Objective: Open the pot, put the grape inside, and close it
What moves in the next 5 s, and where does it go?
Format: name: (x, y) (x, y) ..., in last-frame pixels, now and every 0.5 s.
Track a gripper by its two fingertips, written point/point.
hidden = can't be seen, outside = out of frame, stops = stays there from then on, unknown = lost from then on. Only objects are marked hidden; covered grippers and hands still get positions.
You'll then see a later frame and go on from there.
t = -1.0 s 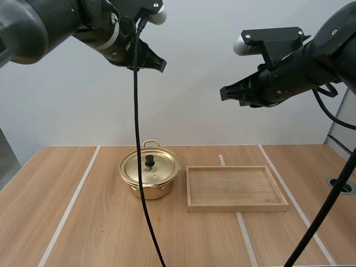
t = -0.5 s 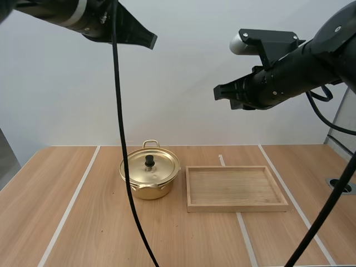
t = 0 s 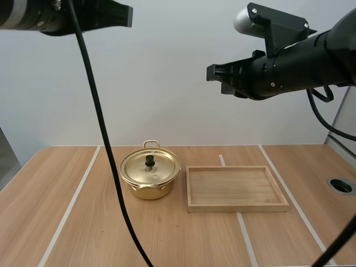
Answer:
robot's left gripper: (88, 9)/(88, 9) (83, 90)/(83, 90) (89, 142)/(89, 142) (107, 177)/(107, 177) (106, 185)/(106, 185) (104, 188)/(104, 188) (104, 188)/(104, 188) (88, 177)/(88, 177) (96, 161)/(96, 161) (95, 168)/(95, 168) (106, 188)/(106, 188)
robot's right gripper: (225, 87)/(225, 87) (230, 114)/(230, 114) (238, 158)/(239, 158) (244, 166)/(244, 166) (241, 189)/(241, 189) (247, 196)/(247, 196) (256, 200)/(256, 200) (250, 186)/(250, 186) (257, 192)/(257, 192) (258, 195)/(258, 195) (258, 195)/(258, 195)

